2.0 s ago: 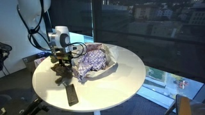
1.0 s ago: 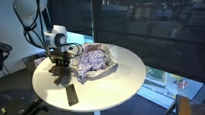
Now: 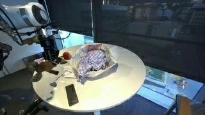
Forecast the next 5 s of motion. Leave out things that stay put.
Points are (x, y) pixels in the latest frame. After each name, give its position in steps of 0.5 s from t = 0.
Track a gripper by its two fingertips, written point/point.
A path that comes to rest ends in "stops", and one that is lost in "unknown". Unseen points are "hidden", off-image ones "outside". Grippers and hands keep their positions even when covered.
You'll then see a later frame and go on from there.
brown plush animal: (45, 68) (51, 65) (65, 61) (80, 57) (96, 53) (94, 50) (92, 51) (87, 55) (82, 58) stops
purple patterned cloth: (91, 63) (91, 63) (91, 63) (92, 63) (93, 62) (94, 61) (95, 60) (95, 62) (95, 65) stops
gripper: (55, 65)/(54, 65) (64, 62)/(63, 62) (88, 52)/(88, 53) (97, 43)/(96, 43) (103, 47)/(102, 47) (93, 49)/(92, 49) (93, 56)/(93, 56) (85, 52)/(80, 52) (81, 49)/(75, 50) (70, 45)/(62, 45) (63, 44)/(54, 42)

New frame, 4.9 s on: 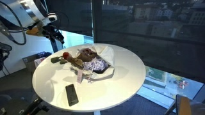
red plush radish with green leaves: (62, 57) (62, 57) (62, 57) (62, 58) (60, 58) (61, 59) (61, 59) (63, 57) (71, 51) (75, 50) (77, 56)
gripper: (63, 43)/(54, 42) (63, 48)/(55, 46) (70, 51)/(62, 50) (72, 55)/(64, 54) (69, 57)/(62, 56) (68, 58)/(64, 58) (66, 57)/(64, 57) (65, 53)/(64, 53) (73, 48)/(71, 48) (79, 43)/(78, 43) (77, 58)/(76, 57)

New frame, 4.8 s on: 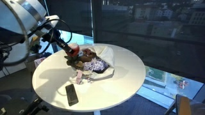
red plush radish with green leaves: (73, 53) (83, 60) (86, 59) (88, 57) (89, 58) (91, 58) (91, 58) stops
gripper: (73, 53)/(72, 52) (86, 62)/(85, 61) (90, 57)/(89, 56) (91, 54)/(90, 53) (90, 60)/(89, 59) (97, 61)/(96, 61) (98, 60)/(93, 58) (98, 60)/(92, 56) (86, 52)/(79, 49) (74, 50)/(67, 49) (71, 55)/(63, 53)

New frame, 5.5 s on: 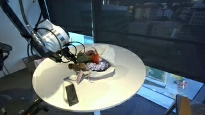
brown plush animal: (82, 61) (84, 62) (86, 62) stops
red plush radish with green leaves: (89, 58) (92, 59) (95, 58) stops
gripper: (76, 63)/(69, 60) (81, 64)/(75, 61) (85, 65)/(79, 62) (84, 66)/(79, 64) (83, 65)/(83, 65) (82, 63)/(81, 63) (74, 61)/(74, 61) (74, 58)/(73, 57) (81, 58)/(75, 56) (80, 62)/(72, 60) (84, 63)/(75, 62)

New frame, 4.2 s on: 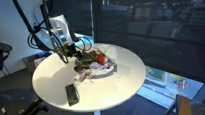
brown plush animal: (86, 62) (87, 62) (87, 62) (87, 62) (89, 63) (90, 63) (89, 63) (87, 63) (83, 61) (80, 61) (75, 59)
red plush radish with green leaves: (95, 59) (96, 59) (96, 59) (96, 59) (97, 59) (98, 59) (97, 59) (96, 59) (92, 59) (88, 58) (81, 58)
white plastic bag: (98, 60) (99, 61) (99, 60) (99, 60) (100, 60) (101, 60) (101, 60) (100, 60) (96, 60) (92, 60) (87, 61)
purple patterned cloth: (100, 65) (101, 65) (101, 65) (101, 64) (102, 64) (103, 64) (103, 64) (101, 64) (97, 64) (92, 65) (86, 65)
gripper: (79, 60)/(72, 58) (83, 62)/(74, 61) (83, 63)/(75, 62) (86, 63)/(78, 63) (86, 65)/(78, 64) (87, 66)/(80, 66) (84, 65)/(82, 65) (81, 65)/(80, 65) (72, 62)/(72, 62) (68, 57)/(67, 57) (62, 49)/(61, 48)

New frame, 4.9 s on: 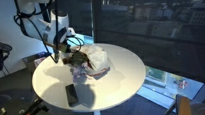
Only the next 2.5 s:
brown plush animal: (76, 59) (73, 57) (70, 54) (69, 56) (68, 58) (68, 58)
red plush radish with green leaves: (82, 58) (77, 56) (73, 55) (72, 56) (71, 58) (70, 58)
white plastic bag: (88, 61) (85, 61) (83, 61) stops
gripper: (63, 50)/(62, 49) (59, 42)/(58, 41) (59, 35)/(58, 34) (71, 39)/(66, 38) (71, 48)/(62, 46) (67, 46)/(61, 45)

